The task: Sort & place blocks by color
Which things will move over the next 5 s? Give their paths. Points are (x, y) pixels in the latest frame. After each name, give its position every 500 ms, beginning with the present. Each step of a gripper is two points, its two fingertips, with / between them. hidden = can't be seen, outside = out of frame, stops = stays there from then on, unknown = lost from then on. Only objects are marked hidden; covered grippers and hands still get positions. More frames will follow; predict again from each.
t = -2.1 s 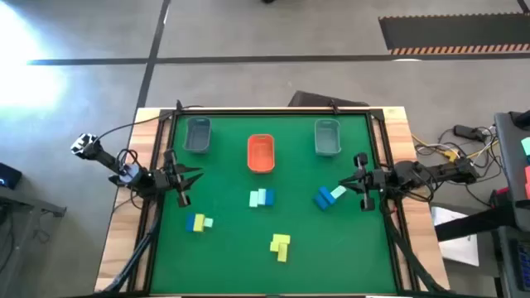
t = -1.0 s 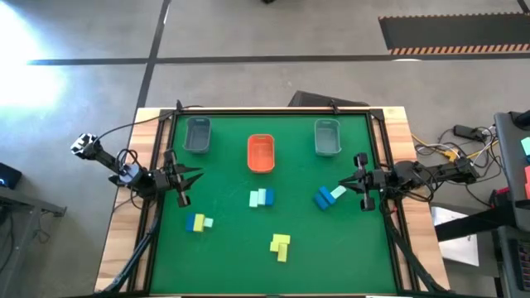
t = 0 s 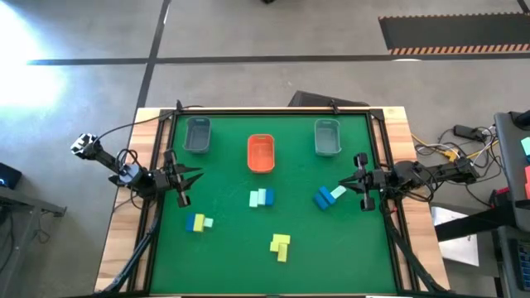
robot's left gripper: (204, 171)/(205, 175) (204, 171)/(205, 175) (204, 171)/(205, 175) (204, 171)/(205, 175) (203, 172)/(204, 176) (192, 170)/(192, 174) (186, 161)/(187, 165) stops
robot's right gripper: (337, 185)/(337, 185) (345, 150)/(345, 150) (352, 139)/(352, 139) (343, 156)/(343, 156) (343, 156)/(343, 156) (344, 155)/(344, 155) (338, 158)/(338, 158) (319, 161)/(319, 161) (313, 176)/(313, 176) (320, 195)/(320, 195) (320, 205)/(325, 201)

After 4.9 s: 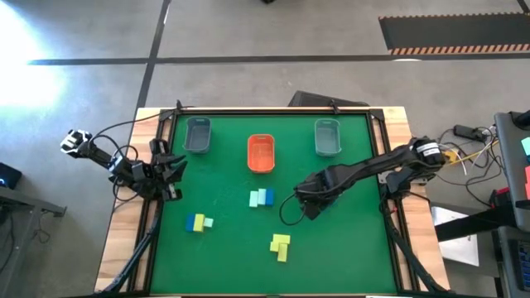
robot's left gripper: (190, 160)/(191, 164) (190, 160)/(191, 163) (190, 160)/(191, 164) (190, 160)/(191, 163) (190, 159)/(191, 163) (190, 159)/(191, 163) (190, 160)/(191, 163) (190, 160)/(191, 163) (190, 159)/(191, 162) (203, 148)/(205, 151) (228, 158)/(230, 160)
robot's right gripper: (321, 204)/(323, 202) (318, 206)/(325, 199) (310, 208)/(316, 202) (309, 207)/(313, 203) (286, 177)/(290, 173) (260, 141)/(263, 137) (255, 142)/(259, 138) (255, 143)/(261, 137) (269, 151)/(274, 144) (290, 170)/(293, 163) (299, 169)/(300, 163)

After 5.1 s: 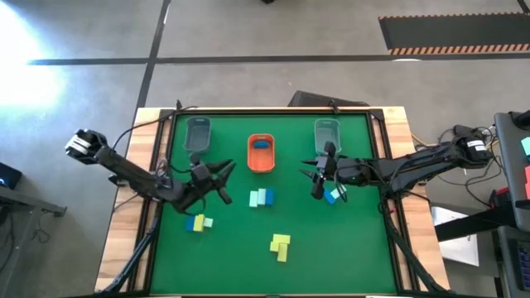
mint green block: (253, 199) (253, 199) (253, 199) (252, 198) (249, 197) (246, 197) (245, 196) (245, 196) (244, 195) (239, 187) (219, 157)
robot's left gripper: (234, 161)/(236, 163) (251, 174)/(252, 177) (257, 199)/(259, 201) (261, 202)/(261, 202) (251, 200)/(251, 200) (248, 199)/(251, 202) (243, 187)/(249, 198) (241, 188)/(248, 198) (243, 192)/(248, 200) (242, 188)/(246, 192) (211, 148)/(216, 151)
robot's right gripper: (299, 168)/(301, 162) (306, 164)/(308, 157) (318, 159)/(319, 157) stops

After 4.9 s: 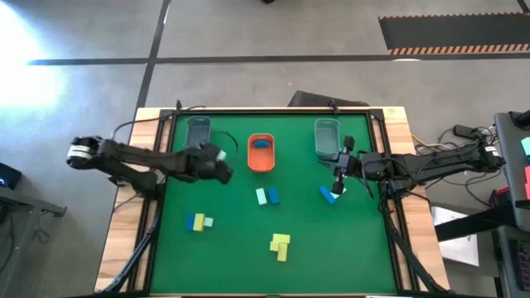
robot's left gripper: (217, 155)/(222, 158) (194, 133)/(199, 135) (188, 130)/(197, 133) (199, 132)/(207, 136) (225, 128)/(231, 135) (239, 134)/(243, 142) stops
robot's right gripper: (318, 161)/(319, 160) (318, 161)/(319, 160) (318, 161)/(319, 160) (318, 161)/(319, 160) (318, 166)/(319, 165) (318, 180)/(318, 179) (337, 187)/(338, 187) (318, 191)/(321, 187) (305, 192)/(312, 185) (317, 201)/(323, 192) (294, 225)/(295, 214)

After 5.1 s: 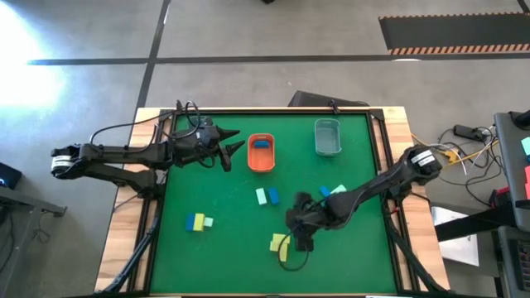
yellow block: (282, 238) (281, 235) (281, 232) (281, 225) (281, 225) (280, 225) (279, 224) (278, 223) (278, 222) (277, 221) (287, 187)
robot's right gripper: (289, 231)/(288, 221) (283, 239)/(283, 239) (284, 233)/(284, 233) (285, 220)/(285, 220) (286, 226)/(287, 218) (286, 230)/(287, 215) (285, 227)/(286, 216) (281, 230)/(283, 217) (280, 228)/(281, 221) (280, 224)/(280, 219) (291, 186)/(292, 180)

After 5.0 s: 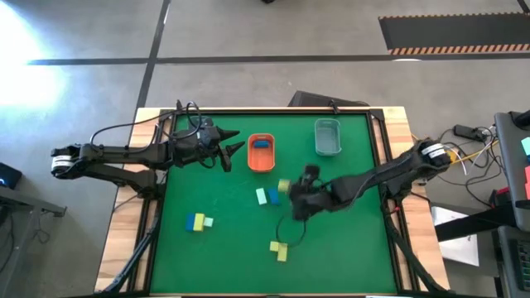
blue block: (273, 196) (273, 196) (273, 196) (273, 196) (273, 196) (273, 196) (273, 196) (273, 196) hidden hidden (277, 152)
yellow block: (287, 187) hidden hidden hidden (328, 138) (328, 138) (328, 138) (328, 138) (328, 138) hidden hidden
robot's left gripper: (239, 132)/(244, 141) (239, 132)/(244, 141) (239, 132)/(244, 141) (241, 134)/(245, 142) (248, 148)/(252, 157) (255, 170)/(257, 180) (252, 162)/(254, 173) (248, 157)/(250, 167) stops
robot's right gripper: (291, 186)/(292, 180) (323, 135)/(328, 134) (325, 133)/(334, 132) (316, 139)/(324, 135) (312, 160)/(317, 155) (299, 170)/(305, 165) (277, 190)/(283, 184) (271, 200)/(278, 192) (271, 202)/(278, 195) (275, 199)/(278, 194) (290, 176)/(291, 170)

